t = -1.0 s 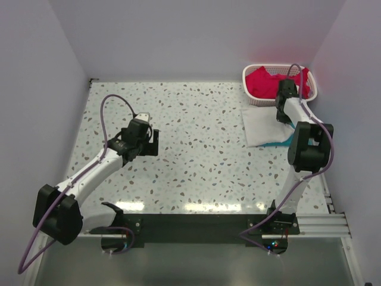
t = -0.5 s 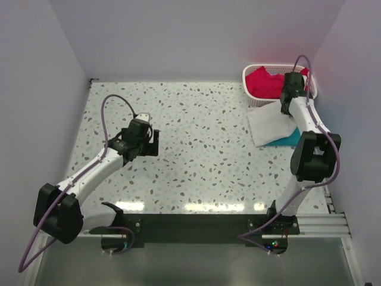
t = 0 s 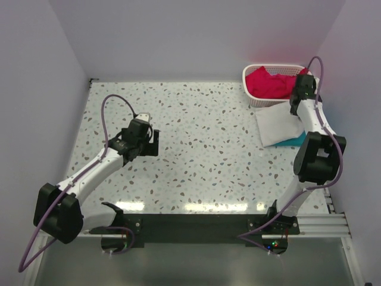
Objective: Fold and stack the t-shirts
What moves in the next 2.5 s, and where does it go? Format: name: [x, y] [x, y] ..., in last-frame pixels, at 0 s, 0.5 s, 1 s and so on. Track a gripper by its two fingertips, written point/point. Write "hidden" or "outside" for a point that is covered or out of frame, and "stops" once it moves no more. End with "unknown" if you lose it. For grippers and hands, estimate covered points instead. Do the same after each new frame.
robot's left gripper: [134, 148]/[154, 149] [134, 150]/[155, 151] [134, 150]/[155, 152] [126, 139]/[148, 138] [88, 136]/[111, 126] [96, 147]/[118, 138]
robot's right gripper: [303, 115]/[303, 115] [306, 125]/[308, 125] [311, 124]/[326, 128] [308, 113]/[328, 129] [286, 131]/[308, 143] [281, 139]/[303, 149]

